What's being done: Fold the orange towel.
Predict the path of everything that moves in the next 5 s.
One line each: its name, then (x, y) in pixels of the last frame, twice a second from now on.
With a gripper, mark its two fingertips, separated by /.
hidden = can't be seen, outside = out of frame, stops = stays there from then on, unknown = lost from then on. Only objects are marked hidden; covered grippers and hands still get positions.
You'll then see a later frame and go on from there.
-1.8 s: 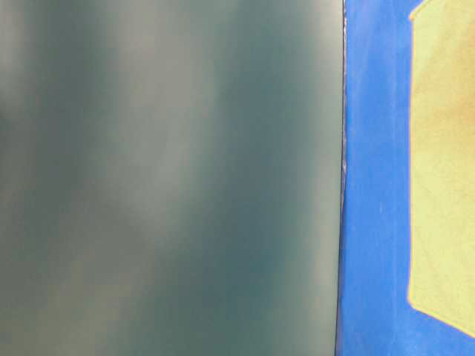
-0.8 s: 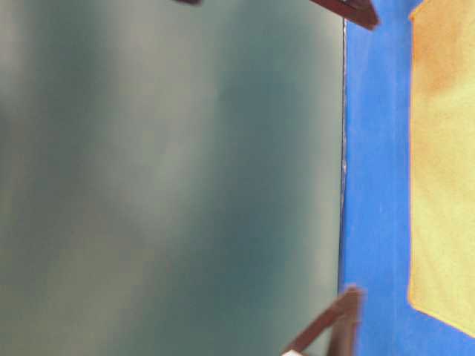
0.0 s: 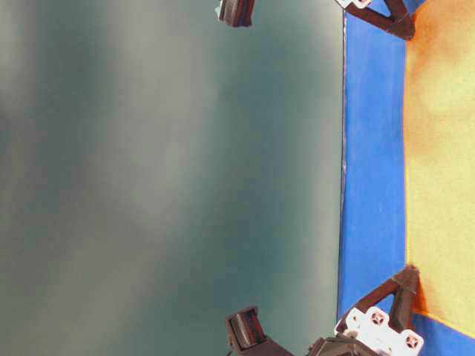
orange towel: (442, 165) (430, 161) (415, 164) (439, 170) (468, 167) hidden hidden hidden hidden hidden hidden
robot's left gripper: (419, 279)/(423, 277) (409, 281)/(411, 280) (339, 282)/(341, 281) (401, 302)/(404, 303) outside outside outside (436, 306)/outside (458, 307)/outside outside outside
robot's right gripper: (418, 28)/(410, 23) (396, 19)/(390, 13) (355, 13)/(351, 8) outside outside outside outside outside outside outside outside

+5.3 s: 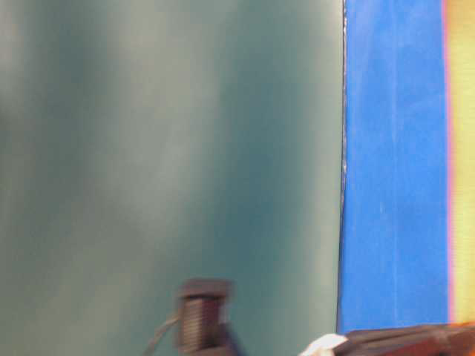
orange towel: (462, 159) (400, 180) (385, 172) (372, 123) (367, 64) (381, 26) (416, 36) (428, 95) (429, 107) (436, 113) (436, 113)
robot's left gripper: (473, 332)/outside (333, 340)/(335, 343) (314, 316)/(315, 320) (291, 154)/(294, 156) (294, 58)/(297, 58) outside (472, 9)/outside outside outside (392, 203)/(449, 233) (276, 288)/(284, 311)
robot's right gripper: outside outside outside (266, 59)/(262, 52) (255, 101)/(250, 93) (252, 44)/(247, 37) (317, 120)/(309, 113) (330, 155)/(321, 149) (343, 167)/(315, 151) (318, 151)/(294, 139) (256, 35)/(247, 42)

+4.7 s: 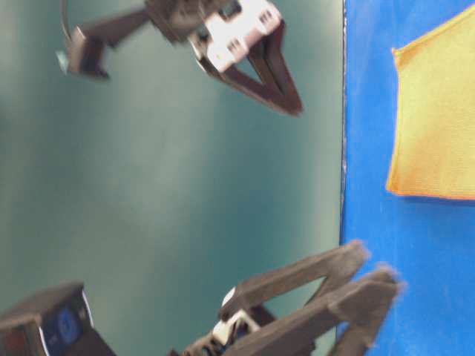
orange towel: (436, 113) (436, 113) (436, 113) (436, 113) (436, 113) (436, 115) (434, 119) (417, 116) (405, 113) (434, 107) (459, 103)
robot's left gripper: (350, 248)/(386, 285) (249, 325)/(251, 355) (245, 349)/outside (238, 300)/(238, 318) (322, 208)/(342, 188) (386, 200)/(406, 183) (402, 190)/(405, 188) (354, 188)/(357, 186) (338, 188)/(341, 187) (398, 199)/(402, 200) outside
robot's right gripper: (293, 113)/(273, 107) outside/(247, 5) outside outside/(255, 3) (362, 49)/(339, 43) (406, 60)/(380, 50) (419, 58)/(409, 55) (372, 59)/(363, 55) (342, 53)/(333, 51) outside/(380, 5) outside

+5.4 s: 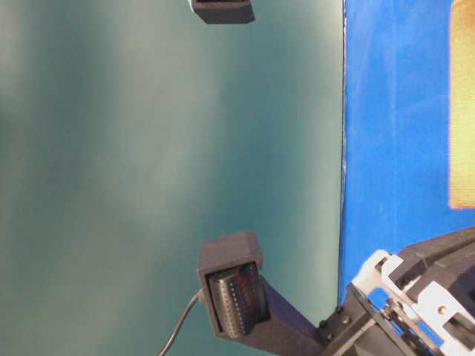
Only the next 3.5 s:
robot's left gripper: outside outside (320, 260)/(345, 294) outside outside outside stops

